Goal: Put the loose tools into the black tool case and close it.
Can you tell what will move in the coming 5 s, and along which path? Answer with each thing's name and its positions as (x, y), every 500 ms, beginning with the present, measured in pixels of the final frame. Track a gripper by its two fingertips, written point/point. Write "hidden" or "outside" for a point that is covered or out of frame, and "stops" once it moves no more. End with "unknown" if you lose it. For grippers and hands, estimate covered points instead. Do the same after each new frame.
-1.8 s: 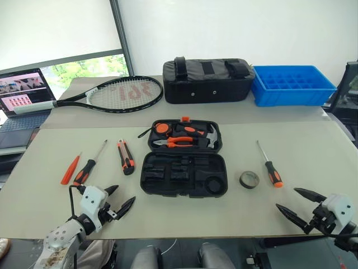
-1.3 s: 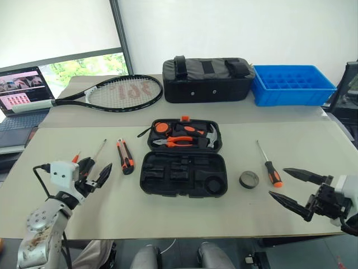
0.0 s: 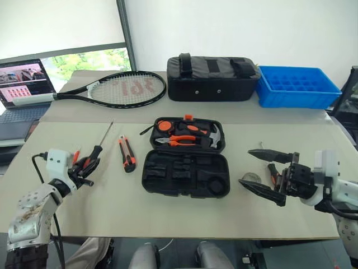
black and orange screwdriver: (95, 153) (130, 149) (169, 157) (179, 158) (179, 158) (180, 158) (181, 159) (181, 160) (180, 159) (179, 159) (177, 159)
black and orange screwdriver: (274, 170) (277, 172) (280, 173) (281, 174) (282, 174) (282, 175) (283, 175) (282, 175) (282, 167) (282, 159) (266, 149)
orange voltage tester pen: (71, 165) (75, 163) (76, 163) (78, 163) (79, 163) (80, 163) (81, 163) (82, 163) hidden hidden hidden
orange and black utility knife: (127, 154) (131, 154) (132, 154) (133, 154) (134, 154) (135, 154) (136, 154) (136, 155) (134, 155) (133, 155) (130, 155)
roll of black tape: (252, 181) (255, 183) (256, 184) (257, 184) (258, 184) (258, 184) (258, 185) (258, 185) (257, 184) (256, 183) (254, 182)
left gripper: (89, 157)/(100, 159) (125, 149)/(131, 153) (165, 154)/(165, 159) (176, 152)/(174, 162) (182, 143)/(179, 160) (188, 142)/(186, 154) (188, 156)/(187, 160) (189, 159)/(189, 161) (184, 151)/(183, 164) (180, 144)/(178, 166) (169, 141)/(169, 168)
right gripper: (248, 151)/(238, 180) (259, 159)/(247, 186) (272, 168)/(258, 194) (275, 171)/(261, 198) (275, 170)/(260, 197) (275, 171)/(260, 197) (276, 173)/(261, 199) (277, 174)/(261, 199) (280, 167)/(269, 186) (283, 161)/(276, 172) (274, 151)/(266, 159)

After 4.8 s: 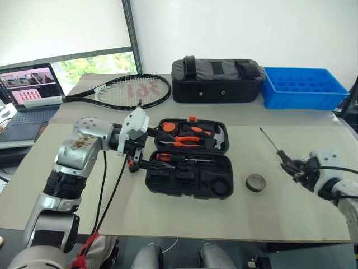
black and orange screwdriver: (282, 155) (251, 153) (225, 159) (210, 163) (211, 164) (211, 164) (206, 166) stops
left gripper: (177, 140)/(175, 167) (162, 146)/(164, 172) (151, 154)/(156, 181) (146, 158)/(152, 185) (147, 158)/(153, 185) (149, 158)/(154, 185) (149, 157)/(154, 185) (149, 159)/(154, 186) stops
right gripper: (285, 157)/(281, 164) (257, 153)/(250, 163) (227, 156)/(224, 170) (211, 154)/(210, 173) (227, 152)/(225, 164) (237, 167)/(236, 169) (234, 164)/(234, 166) (197, 151)/(197, 153) (197, 153)/(197, 155) (196, 155)/(196, 157) (197, 163)/(198, 165)

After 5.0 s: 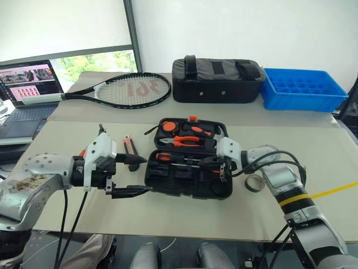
orange voltage tester pen: (78, 161) (76, 161) (77, 161) (78, 161) (83, 160) (162, 160) (169, 164) (175, 168) stops
left gripper: (148, 161)/(153, 188) (125, 153)/(142, 170) (65, 157)/(88, 162) (70, 161)/(89, 164) (83, 160)/(88, 161) (159, 156)/(158, 165) (166, 160)/(164, 168) (174, 164)/(171, 171) (178, 165)/(175, 170) (180, 166)/(179, 170) (182, 166)/(181, 169)
right gripper: (197, 163)/(198, 165) (203, 149)/(204, 151) (222, 141)/(214, 165) (235, 145)/(229, 171) (242, 144)/(237, 172) (266, 159)/(263, 187) (270, 163)/(265, 191) (273, 168)/(267, 196) (272, 167)/(266, 195) stops

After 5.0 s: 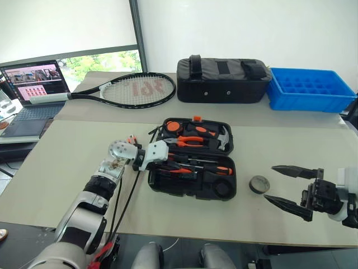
orange and black utility knife: (135, 153) (135, 153) (136, 153) (137, 153) (135, 151) (150, 151) (183, 169) (186, 175) (188, 180) (189, 179) (189, 171)
left gripper: (182, 166)/(181, 169) (183, 161)/(182, 164) (161, 153)/(167, 156) (136, 146)/(151, 150) (129, 145)/(139, 146) (146, 148)/(150, 153) (179, 164)/(177, 175) (184, 170)/(182, 182) (189, 176)/(185, 187) (190, 174)/(187, 186) (189, 166)/(187, 178)
right gripper: (271, 168)/(263, 196) (271, 169)/(262, 196) (265, 159)/(258, 187) (258, 146)/(253, 175) (256, 143)/(252, 173) (265, 154)/(259, 181) (271, 162)/(265, 189) (270, 163)/(264, 191) stops

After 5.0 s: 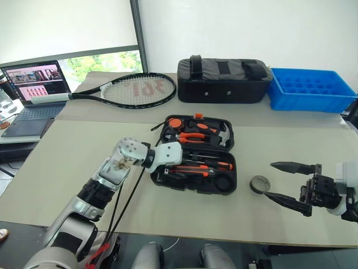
orange and black utility knife: (189, 171) (188, 175) (187, 179) (186, 179) (187, 179) (186, 180) (185, 180) stops
roll of black tape: (260, 184) (260, 184) (260, 184) (260, 184) (261, 185) (259, 184) (260, 185) (260, 182) (259, 178) (247, 172) (236, 176)
left gripper: (189, 166)/(187, 178) (192, 160)/(190, 177) (196, 153)/(193, 176) (190, 160)/(189, 167) (188, 170)/(186, 174) (188, 175)/(186, 178) (188, 159)/(184, 175) (187, 157)/(181, 182) (186, 159)/(180, 189) (177, 154)/(174, 182) (166, 143)/(169, 163)
right gripper: (270, 164)/(263, 192) (270, 166)/(262, 193) (269, 167)/(261, 194) (269, 167)/(261, 195) (270, 169)/(263, 197) (269, 170)/(262, 198) (265, 173)/(258, 198) (260, 177)/(257, 195) (257, 178)/(257, 186) (247, 168)/(245, 173) (243, 155)/(238, 161)

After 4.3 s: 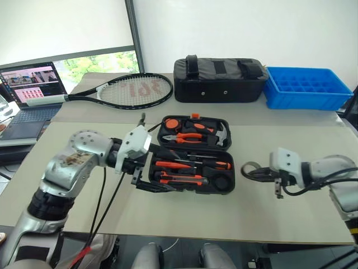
black tool case: (192, 155) (192, 155) (192, 155) (191, 155) (191, 155) (194, 156) (197, 157) (198, 150) (200, 151) (201, 162) (200, 168)
orange voltage tester pen: (174, 165) (174, 165) (174, 165) (173, 165) (172, 165) (175, 169) (178, 173) (179, 169) (179, 167) (179, 168) hidden
orange and black utility knife: (183, 179) (183, 179) (183, 179) (182, 179) (182, 180) (185, 183) (190, 187) (190, 183) (190, 181) (189, 182) hidden
roll of black tape: (251, 170) (241, 174) (230, 178) (221, 182) (221, 182) (225, 183) (231, 184) (230, 181) (229, 181) (229, 183) hidden
left gripper: (181, 159)/(177, 189) (170, 148)/(171, 170) (159, 137)/(165, 151) (154, 132)/(161, 135) (160, 130)/(162, 133) (160, 131)/(160, 134) (158, 133)/(158, 136) (158, 126)/(159, 129) (159, 129)/(159, 133) (157, 144)/(157, 149) (156, 137)/(159, 148)
right gripper: (248, 173)/(248, 177) (245, 160)/(241, 166) (241, 148)/(233, 155) (231, 136)/(229, 140) (228, 135)/(227, 138) (227, 134)/(227, 137) (227, 134)/(227, 137) (235, 130)/(234, 133) (243, 135)/(241, 139) (248, 149)/(246, 154) (251, 176)/(249, 183)

